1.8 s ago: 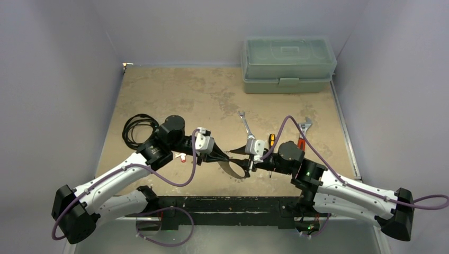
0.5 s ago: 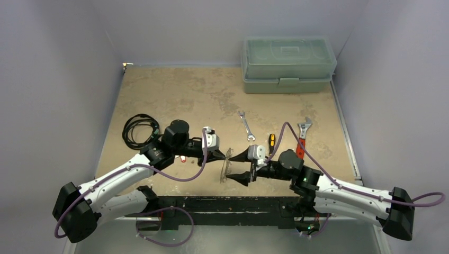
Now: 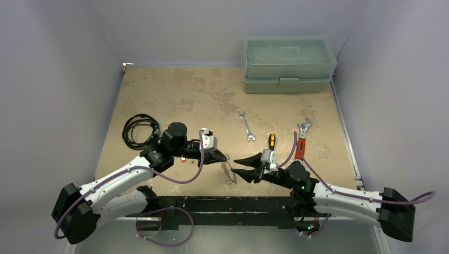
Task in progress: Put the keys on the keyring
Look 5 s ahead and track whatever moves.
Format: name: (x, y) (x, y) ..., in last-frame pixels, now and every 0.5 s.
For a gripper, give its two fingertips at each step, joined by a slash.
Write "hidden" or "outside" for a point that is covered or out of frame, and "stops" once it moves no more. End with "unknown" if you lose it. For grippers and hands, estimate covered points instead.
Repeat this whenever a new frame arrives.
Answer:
robot's left gripper: (227, 159)/(227, 160) (227, 161)/(227, 162) (228, 162)/(228, 163) (228, 162)/(228, 163) (228, 166)/(228, 167) (228, 166)/(228, 167) (228, 167)/(228, 168) (227, 168)/(227, 168) (224, 150)/(223, 160) (221, 150)/(220, 159) (226, 153)/(226, 159)
robot's right gripper: (231, 169)/(233, 161) (231, 167)/(233, 162) (230, 169)/(232, 163) (230, 169)/(232, 163) (229, 168)/(230, 163) (228, 169)/(229, 166) (228, 169)/(229, 167) (227, 168)/(227, 168) (226, 162)/(226, 162) stops

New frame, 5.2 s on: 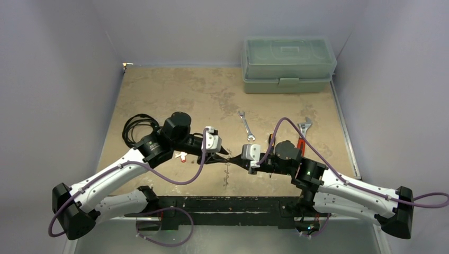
robot's right gripper: (228, 160)/(228, 160) (229, 158)/(229, 158) (230, 159)/(230, 157) (241, 159)/(244, 148) (236, 170)/(236, 165) (232, 168)/(232, 162) (231, 166)/(231, 160) (231, 162)/(231, 159) (231, 161)/(231, 157) stops

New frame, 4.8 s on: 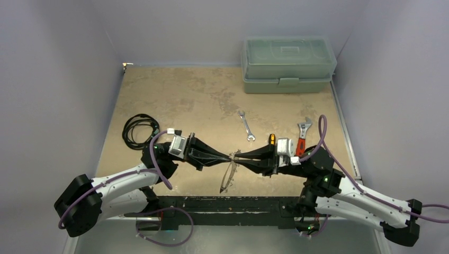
large metal keyring plate with small rings: (230, 172) (225, 173) (231, 163) (231, 168) (230, 170) (230, 169) (230, 168) (229, 167) (229, 163) stops
robot's left gripper: (231, 158)/(230, 159) (231, 156)/(231, 157) (231, 154)/(230, 155) (230, 154)/(230, 155) (230, 155)/(230, 156) (230, 155)/(230, 156) (230, 154)/(230, 155) (230, 147)/(228, 161) (214, 133)/(219, 154) (191, 132)/(209, 137) (181, 146)/(196, 147)
robot's right gripper: (233, 159)/(234, 156) (231, 164)/(233, 153) (236, 168)/(237, 160) (230, 164)/(231, 157) (230, 161)/(231, 155) (230, 158)/(230, 155) (230, 156)/(230, 156) (230, 156)/(230, 156) (230, 153)/(230, 153) (231, 148)/(231, 148) (228, 151)/(228, 151)

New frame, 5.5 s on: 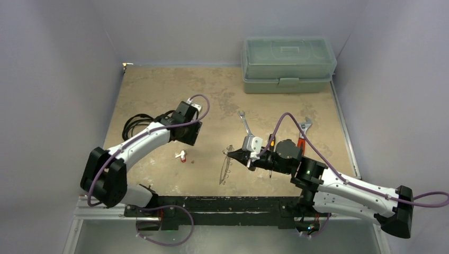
large metal keyring plate with small rings: (226, 165) (225, 166) (224, 168) (223, 170) (224, 170) (224, 168) (226, 165) (228, 164) (234, 159) (243, 151) (249, 150)
key with red tag: (182, 156) (182, 156) (181, 156) (181, 155) (184, 153) (201, 151) (209, 158) (210, 158) (210, 158) hidden hidden
robot's left gripper: (180, 137)/(192, 141) (179, 139)/(190, 147) (176, 144)/(184, 149) (181, 148)/(185, 150) (186, 148)/(187, 149) (209, 144)/(210, 144) (210, 150)/(217, 153) (204, 155)/(212, 160) (211, 149)/(213, 157) (211, 153)/(211, 162) (209, 155)/(209, 162)
robot's right gripper: (227, 154)/(227, 154) (225, 157)/(225, 157) (225, 159)/(225, 159) (225, 161)/(225, 161) (225, 161)/(225, 161) (226, 158)/(226, 158) (227, 156)/(227, 156) (227, 155)/(227, 155) (238, 149)/(238, 149) (252, 139)/(252, 139) (255, 138)/(255, 138)

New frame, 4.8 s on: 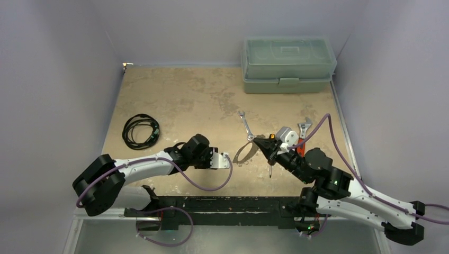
large metal keyring plate with small rings: (248, 150) (252, 150) (249, 147) (250, 148) (249, 151) (241, 157) (233, 164) (228, 165) (229, 166) (227, 171) (225, 174)
key with red tag: hidden hidden hidden hidden hidden hidden (215, 146) (217, 149) (219, 156) (220, 158) (222, 162)
robot's left gripper: (210, 154)/(210, 161) (211, 155)/(211, 160) (211, 158)/(211, 158) (211, 158)/(211, 159) (213, 153)/(213, 153) (213, 147)/(213, 148) (214, 147)/(214, 148) (215, 150)/(216, 151) (218, 156)/(218, 157) (218, 159)/(218, 160) (220, 163)/(220, 164)
robot's right gripper: (253, 138)/(253, 138) (256, 137)/(256, 137) (256, 137)/(256, 137) (256, 137)/(256, 137) (253, 138)/(253, 138) (244, 142)/(244, 142) (233, 151)/(233, 151) (229, 156)/(229, 156) (230, 156)/(230, 156) (229, 160)/(229, 160) (227, 163)/(227, 163)

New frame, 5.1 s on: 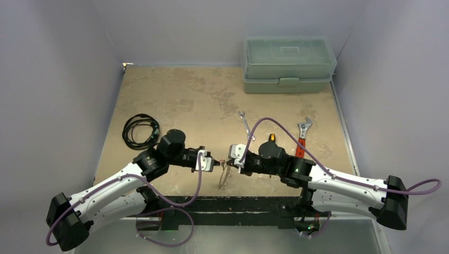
robot's right gripper: (226, 163)/(226, 163) (224, 164)/(224, 164) (223, 165)/(223, 165) (222, 169)/(222, 169) (222, 171)/(222, 171) (221, 170)/(221, 170) stops

